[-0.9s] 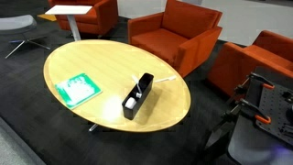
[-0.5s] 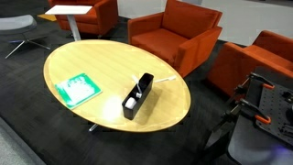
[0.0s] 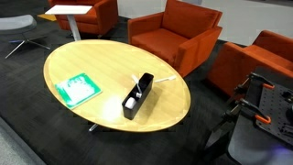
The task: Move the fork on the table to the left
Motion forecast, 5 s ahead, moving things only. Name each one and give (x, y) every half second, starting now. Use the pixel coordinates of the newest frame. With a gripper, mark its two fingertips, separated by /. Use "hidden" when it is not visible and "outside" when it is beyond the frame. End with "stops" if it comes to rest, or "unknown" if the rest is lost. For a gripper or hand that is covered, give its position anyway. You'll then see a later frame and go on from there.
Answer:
gripper: outside (207, 9)/(181, 6) (189, 44)/(170, 39) (187, 49)/(168, 43) (178, 57)/(165, 49) (170, 70)/(162, 62) (167, 78)/(161, 70) (168, 82)/(162, 74) (165, 79)/(163, 76) (164, 78)/(164, 77) (175, 79)/(174, 78)

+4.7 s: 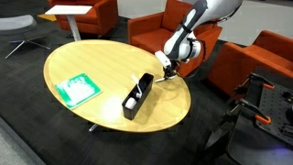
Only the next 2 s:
white plastic fork: (166, 78) (168, 83) (171, 87) (173, 91) (171, 98)
gripper: (166, 79)/(165, 78) (178, 80)/(177, 79) (176, 90)/(175, 89) (174, 91)/(172, 90) (176, 91)/(168, 84)

